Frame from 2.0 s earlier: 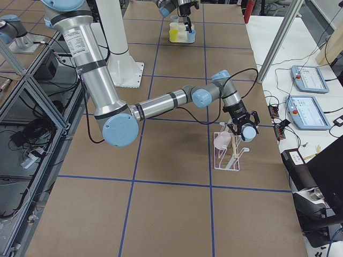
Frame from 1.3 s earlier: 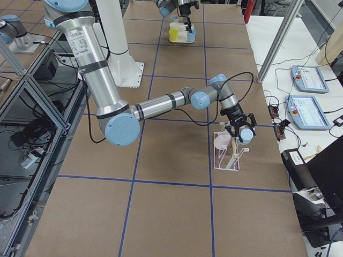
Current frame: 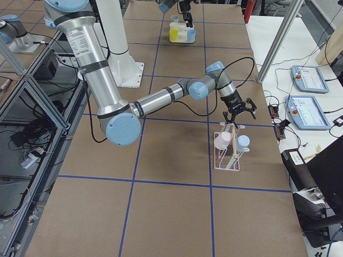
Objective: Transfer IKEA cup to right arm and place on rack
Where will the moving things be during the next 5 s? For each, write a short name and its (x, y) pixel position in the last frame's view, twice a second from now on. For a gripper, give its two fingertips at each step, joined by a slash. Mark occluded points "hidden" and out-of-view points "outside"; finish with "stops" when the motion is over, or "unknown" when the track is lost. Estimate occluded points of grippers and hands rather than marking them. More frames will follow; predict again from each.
cream white cup: (174, 28) (174, 28) (174, 28) (174, 28) (174, 28) (174, 28) (174, 28) (175, 27) (175, 26) (181, 17) (180, 16)
robot's left gripper: (192, 29)/(189, 28) (197, 20)/(193, 22) (197, 17)/(193, 21) (195, 18)/(191, 23) (187, 15)/(183, 20) (181, 20)/(176, 24) (179, 23)/(175, 26) (177, 25)/(177, 26) (179, 22)/(179, 22) (184, 13)/(184, 13) (186, 12)/(186, 12)
robot's right gripper: (238, 129)/(254, 120) (225, 116)/(241, 111) (210, 102)/(224, 104) (201, 92)/(213, 97) (200, 92)/(212, 97) (200, 93)/(212, 98) (199, 94)/(211, 99) (199, 94)/(211, 99) (199, 93)/(211, 98) (194, 88)/(206, 93) (188, 74)/(199, 80)

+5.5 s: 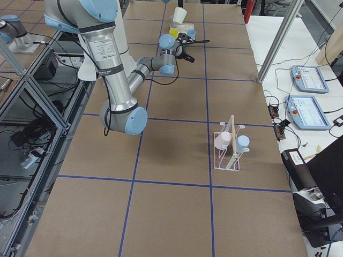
cream white cup: (180, 16) (179, 20) (179, 25) (178, 30) (178, 31) (179, 32) (179, 34) (180, 34) (181, 35) (187, 41) (193, 46)
robot's left gripper: (182, 16)/(182, 16) (179, 26)/(179, 26) (180, 31)/(180, 31) (181, 33)/(181, 33) (181, 36)/(181, 35) (181, 36)/(181, 36) (181, 36)/(181, 36) (181, 36)/(181, 36) (180, 36)/(180, 35) (184, 33)/(184, 29) (191, 28)/(189, 25)
robot's right gripper: (182, 56)/(192, 62) (176, 48)/(186, 53) (172, 44)/(183, 49) (171, 43)/(182, 48) (171, 42)/(182, 46) (172, 41)/(183, 46) (172, 40)/(182, 44) (174, 40)/(182, 43) (176, 41)/(184, 43) (177, 42)/(186, 44) (185, 48)/(193, 50)

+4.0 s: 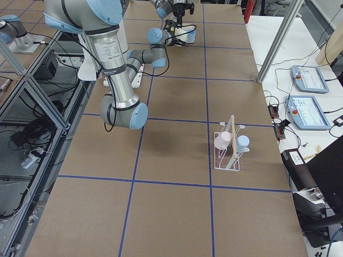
cream white cup: (180, 34) (186, 40) (192, 46) (200, 57) (209, 73) (213, 86) (217, 99) (220, 110) (220, 115) (222, 117) (222, 120)
robot's left gripper: (180, 36)/(180, 35) (183, 34)/(183, 30) (190, 28)/(189, 25) (195, 23)/(192, 23) stops
robot's right gripper: (175, 40)/(184, 43) (177, 42)/(185, 44) (184, 47)/(192, 50) (195, 60)/(203, 62) (203, 78)/(213, 76) (208, 94)/(220, 89) (210, 106)/(223, 101) (215, 112)/(227, 108) (215, 117)/(227, 113) (216, 120)/(228, 116) (218, 121)/(230, 117)

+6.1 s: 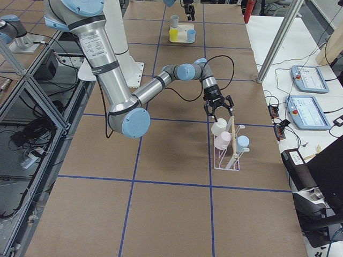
robot's left gripper: (194, 21)/(190, 21) (193, 21)/(189, 21) (193, 18)/(189, 21) (196, 19)/(193, 23) (197, 24)/(194, 29) (197, 27)/(194, 31) (195, 30)/(194, 32) (195, 30)/(194, 32) (194, 31)/(194, 31) (195, 29)/(195, 29) (195, 26)/(195, 26)
robot's right gripper: (217, 122)/(231, 117) (218, 116)/(234, 110) (214, 105)/(229, 98) (204, 93)/(218, 89) (199, 82)/(212, 83) (198, 81)/(210, 84) (198, 82)/(209, 84) (197, 82)/(209, 84) (197, 82)/(209, 84) (198, 80)/(209, 82) (194, 75)/(204, 79)

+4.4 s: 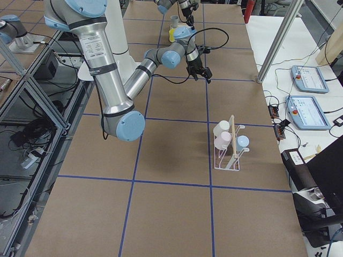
light blue cup: (191, 34) (188, 32) (184, 30) (181, 28) (178, 31) (176, 35) (176, 39) (177, 42) (177, 43) (179, 46) (185, 56)
robot's left gripper: (194, 30)/(194, 30) (195, 26)/(195, 26) (192, 26)/(192, 25) (186, 26)/(186, 26) (180, 33)/(180, 33) (179, 35)/(179, 35) (179, 39)/(179, 39) (179, 42)/(179, 42) (179, 43)/(179, 43) (179, 43)/(179, 42) (182, 41)/(182, 37)
robot's right gripper: (198, 80)/(209, 83) (196, 77)/(207, 81) (186, 69)/(197, 73) (174, 58)/(185, 63) (170, 51)/(182, 56) (168, 49)/(180, 53) (168, 48)/(180, 52) (168, 47)/(180, 51) (169, 47)/(180, 51) (171, 48)/(179, 51) (172, 53)/(180, 56)

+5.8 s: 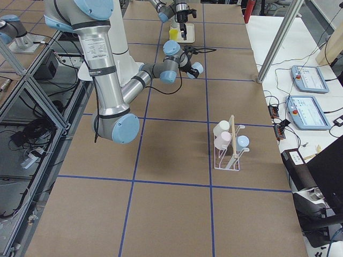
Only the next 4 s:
light blue cup: (195, 70) (214, 84) (227, 95) (237, 105) (246, 115) (245, 122) (244, 125) (242, 128) (241, 130)
robot's right gripper: (190, 75)/(198, 78) (206, 90)/(216, 91) (227, 97)/(239, 94) (240, 108)/(253, 102) (241, 121)/(254, 116) (240, 127)/(252, 122) (238, 128)/(250, 124) (236, 128)/(249, 123) (235, 123)/(251, 116)

